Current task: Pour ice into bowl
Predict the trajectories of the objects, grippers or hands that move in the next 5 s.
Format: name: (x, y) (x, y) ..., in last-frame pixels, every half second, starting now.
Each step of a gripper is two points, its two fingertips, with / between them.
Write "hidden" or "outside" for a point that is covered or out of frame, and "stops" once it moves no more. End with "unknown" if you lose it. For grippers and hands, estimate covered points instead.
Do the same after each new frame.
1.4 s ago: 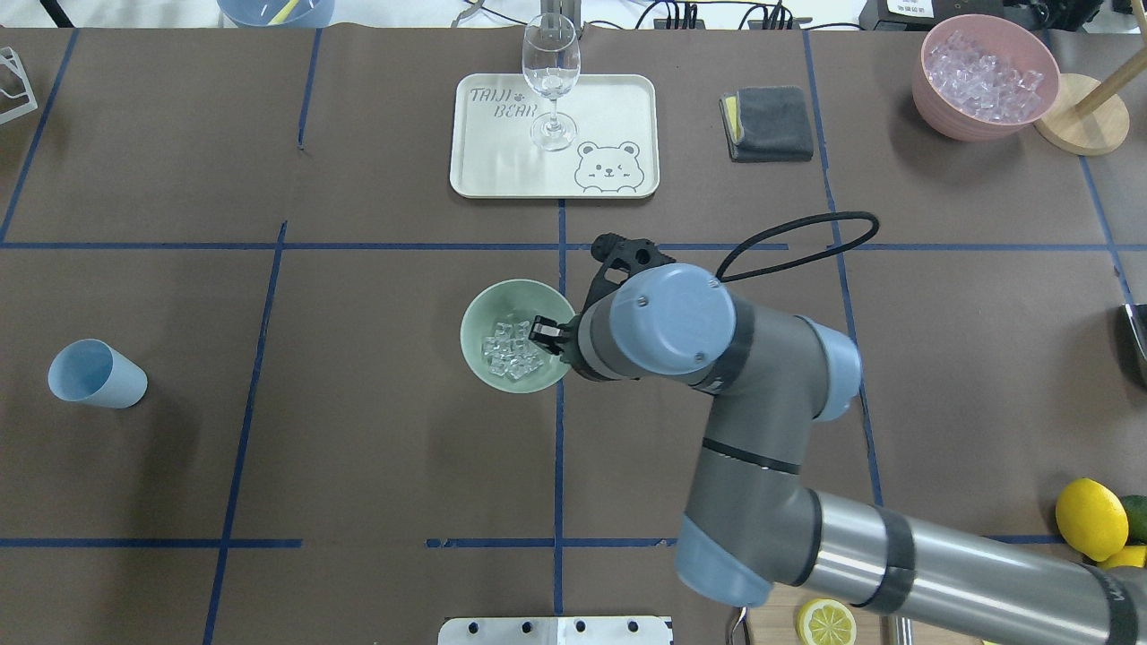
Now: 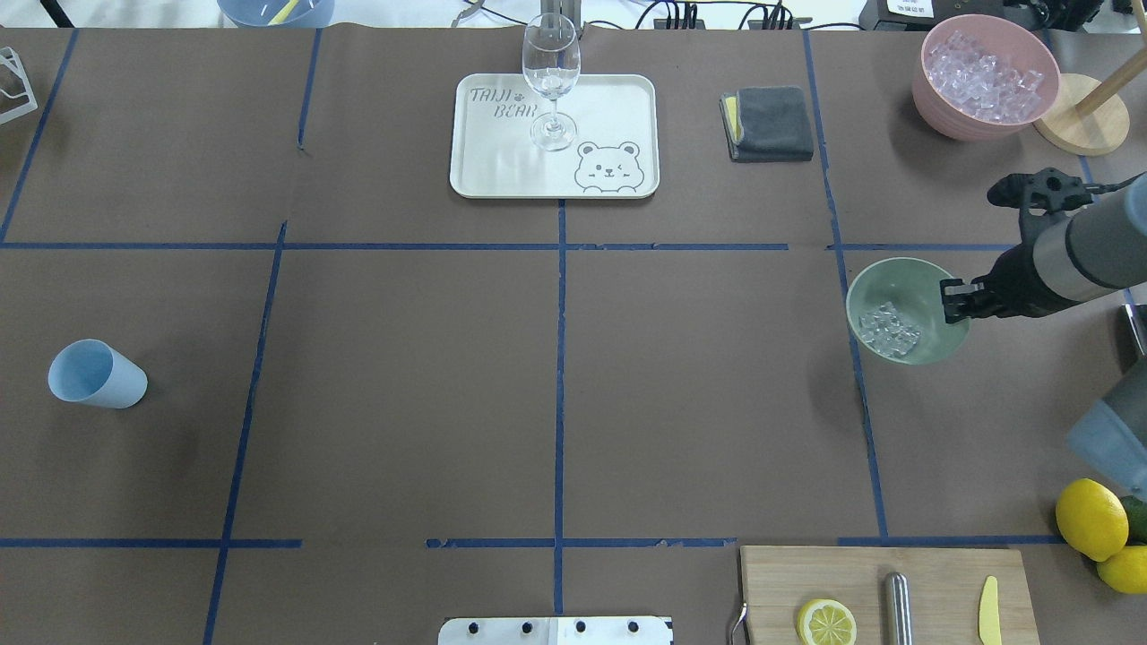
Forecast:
green bowl with ice: (907, 310) (940, 328) (971, 346) stops
robot's right gripper: (963, 318)/(967, 318) (1004, 341)/(1007, 341) (1007, 349)/(1011, 349) (989, 344)/(1018, 345) (1026, 304)/(1084, 311) (1143, 256)/outside outside outside outside outside outside

